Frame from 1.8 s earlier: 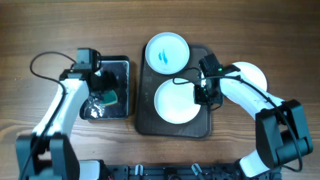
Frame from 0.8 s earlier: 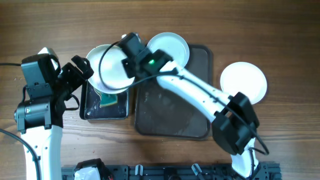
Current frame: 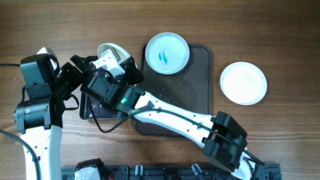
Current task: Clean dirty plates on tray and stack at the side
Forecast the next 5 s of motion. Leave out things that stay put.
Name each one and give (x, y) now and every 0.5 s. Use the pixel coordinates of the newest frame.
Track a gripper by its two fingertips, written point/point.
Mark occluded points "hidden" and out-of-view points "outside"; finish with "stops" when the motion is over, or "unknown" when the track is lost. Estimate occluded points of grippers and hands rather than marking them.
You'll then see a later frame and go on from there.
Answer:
white plate: (115, 64) (116, 64) (117, 64) (126, 60) (174, 52) (243, 58) (243, 70) (243, 81) stops
pale blue-white plate: (167, 53) (167, 53) (167, 53) (167, 53) (167, 53) (167, 53) (167, 53) (167, 53) (171, 59) (178, 71) (177, 89)
robot's right gripper: (131, 58)/(131, 58) (128, 57)/(128, 57) (128, 56)/(128, 56) (131, 55)/(131, 55) (197, 37)/(197, 37) (266, 90)/(266, 90) (255, 83)/(263, 90) (186, 49)/(198, 48) (188, 52)/(188, 52) (207, 65)/(207, 65) (196, 96)/(199, 98)

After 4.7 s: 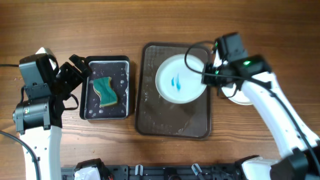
pale blue-white plate: (181, 79) (175, 94) (176, 94) (176, 94) (176, 94) (176, 94) (176, 94) (176, 94) (175, 91) stops
green and yellow sponge: (105, 92) (105, 92) (106, 93) (106, 94) (106, 94) (106, 94) (107, 93) (107, 81) (142, 70) (160, 84) (174, 89)
robot's left gripper: (66, 78)/(86, 61) (82, 87)/(101, 72) (104, 100)/(113, 95) (107, 99)/(110, 97) (99, 92)/(106, 88) (97, 90)/(108, 85) (106, 93)/(106, 93) (101, 74)/(101, 74) (138, 67)/(138, 67) (180, 88)/(180, 88) (160, 83)/(160, 83)
robot's right gripper: (205, 80)/(205, 80) (194, 100)/(202, 102) (199, 83)/(209, 84) (199, 84)/(209, 84) (199, 85)/(209, 85) (199, 85)/(210, 86) (196, 89)/(210, 91) (196, 88)/(204, 89) (196, 90)/(196, 90) stops

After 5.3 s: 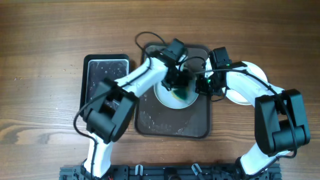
pale blue-white plate: (177, 87) (176, 89) (175, 89) (175, 89) (175, 89) (175, 89) (175, 89) (169, 87) (141, 78) (117, 69) (112, 64)
green and yellow sponge: (182, 89) (178, 95) (160, 88) (153, 89) (148, 92) (144, 92) (121, 89) (108, 95) (108, 94) stops
robot's left gripper: (185, 86)/(185, 86) (174, 93)/(174, 93) (155, 85)/(155, 85) (132, 76)/(132, 76) (141, 79)/(155, 79) (150, 93)/(150, 93) (113, 85)/(113, 85) (100, 96)/(117, 90) (76, 83)/(99, 70) (73, 89)/(97, 75) (73, 89)/(97, 76)
robot's right gripper: (197, 92)/(197, 92) (197, 92)/(197, 92) (196, 92)/(196, 92) (196, 92)/(196, 92) (196, 92)/(196, 92) (196, 92)/(196, 92) (196, 92)/(196, 92) (198, 94)/(198, 94) (166, 71)/(166, 71) (139, 63)/(140, 63) (128, 51)/(128, 51)

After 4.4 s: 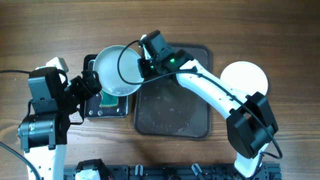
pale blue-white plate: (118, 71) (113, 65) (107, 59) (106, 57) (106, 55) (106, 54) (138, 45) (191, 31) (226, 59) (244, 82) (244, 82)
robot's right gripper: (142, 66)/(142, 66) (127, 51)/(127, 51) (126, 51)/(126, 50) (124, 50)/(124, 50) (123, 49)/(123, 49) (123, 48)/(123, 48) (132, 61)/(132, 61) (200, 34)/(201, 34) (266, 91)/(266, 91) (240, 76)/(249, 81) (219, 105)/(240, 97)

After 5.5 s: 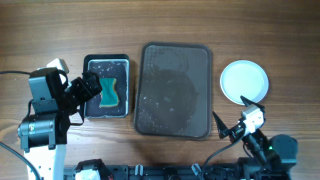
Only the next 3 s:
robot's left gripper: (73, 89)/(97, 76) (73, 89)/(97, 76) (73, 89)/(97, 76) (78, 90)/(102, 85) (89, 96)/(112, 94) stops
robot's right gripper: (214, 112)/(240, 97) (212, 103)/(237, 89) stops

